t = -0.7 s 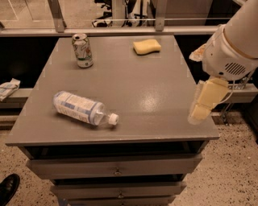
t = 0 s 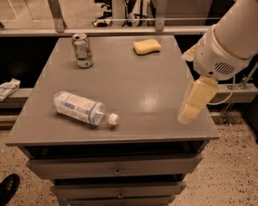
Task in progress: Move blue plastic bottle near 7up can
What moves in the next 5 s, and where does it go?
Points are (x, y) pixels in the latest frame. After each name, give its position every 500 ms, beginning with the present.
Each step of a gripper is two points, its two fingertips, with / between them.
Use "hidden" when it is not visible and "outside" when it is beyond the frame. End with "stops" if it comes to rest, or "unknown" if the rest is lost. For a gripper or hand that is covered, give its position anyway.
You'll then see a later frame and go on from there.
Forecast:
clear plastic bottle with blue label: (83, 109) (83, 109) (83, 109) (83, 109) (83, 109) (83, 109) (86, 107) (91, 104) (96, 101) (112, 89) (125, 83)
robot gripper: (183, 120)/(183, 57) (149, 120)/(157, 59) (123, 124)/(137, 66) (102, 129)/(121, 75) (92, 133)/(112, 84) (85, 133)/(105, 89) (86, 128)/(103, 91) (90, 120)/(103, 91) (94, 113)/(102, 92) (112, 102)/(119, 80) (124, 95)/(131, 74)

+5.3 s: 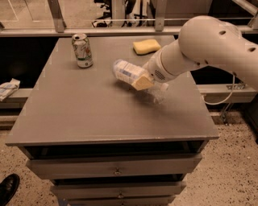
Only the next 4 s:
clear plastic bottle with blue label: (138, 77) (146, 69) (152, 62) (158, 58) (162, 59) (163, 60) stops
robot gripper: (136, 88)/(144, 69) (144, 78)/(151, 61) (150, 70)/(157, 54) (156, 66)/(164, 51) (160, 67)/(167, 51) (161, 69)/(169, 52) (159, 70)/(169, 52) (157, 73)/(175, 46) (160, 71)/(183, 42)

